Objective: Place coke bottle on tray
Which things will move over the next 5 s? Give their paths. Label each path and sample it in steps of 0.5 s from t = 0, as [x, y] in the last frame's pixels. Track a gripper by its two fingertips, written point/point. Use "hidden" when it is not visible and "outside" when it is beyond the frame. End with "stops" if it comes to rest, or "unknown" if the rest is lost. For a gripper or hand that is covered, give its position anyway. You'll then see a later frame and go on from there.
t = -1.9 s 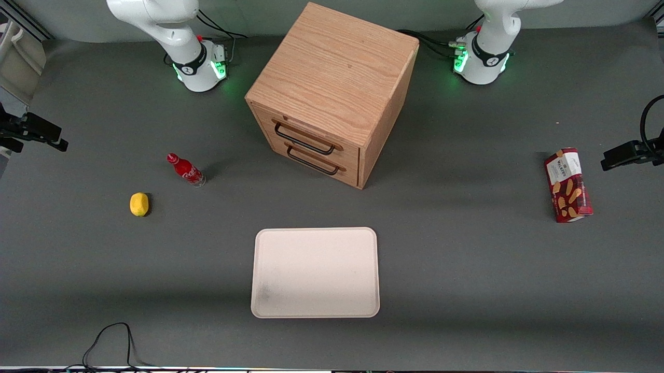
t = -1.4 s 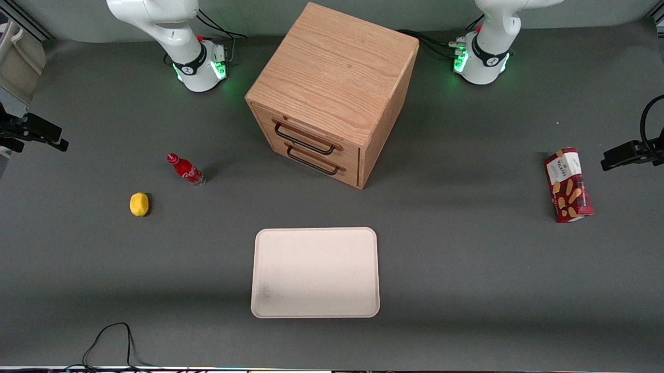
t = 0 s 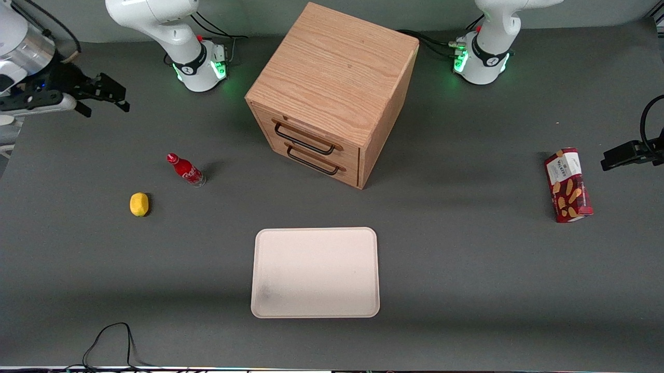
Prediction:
red coke bottle: [187, 170] [187, 170] [187, 170] [187, 170] [187, 170] [187, 170] [187, 170] [185, 170] [183, 171] [171, 167] [150, 160]
gripper: [92, 114]/[127, 109] [100, 109]/[135, 105] [119, 127]/[152, 123] [134, 147]/[164, 144] [147, 158]/[176, 154] [154, 166]/[182, 163] [157, 165]/[185, 162] [161, 164]/[184, 162] [170, 163]/[179, 162] [161, 160]/[171, 159] [119, 143]/[131, 142]

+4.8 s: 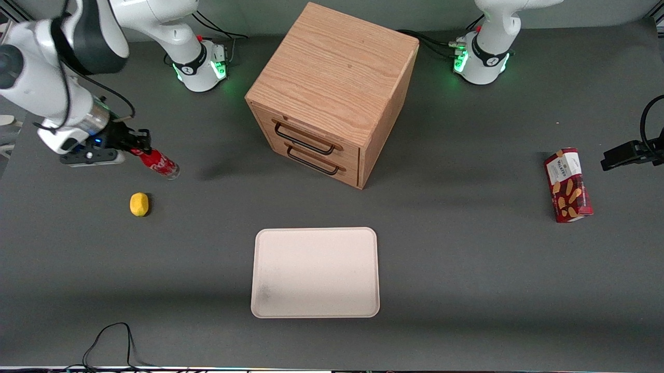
red coke bottle: [157, 162] [143, 158] [156, 176] [202, 220] [234, 249] [250, 261] [266, 272] stops
gripper: [138, 152]/[149, 152] [104, 136]/[116, 135] [122, 169]/[134, 169] [186, 215]/[200, 215] [233, 244]/[245, 245] [250, 257]/[262, 258] [255, 264]/[266, 265] [253, 264]/[267, 265] [241, 262]/[273, 265] [211, 222]/[247, 227] [121, 158]/[159, 161]

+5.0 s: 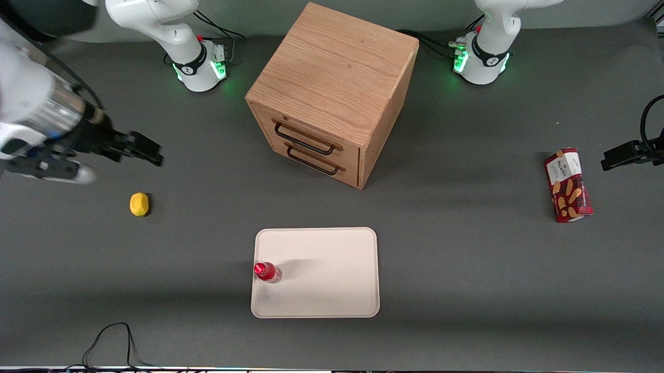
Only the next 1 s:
gripper: [123, 159]/[161, 163] [65, 134]/[101, 135] [55, 128]/[90, 129]

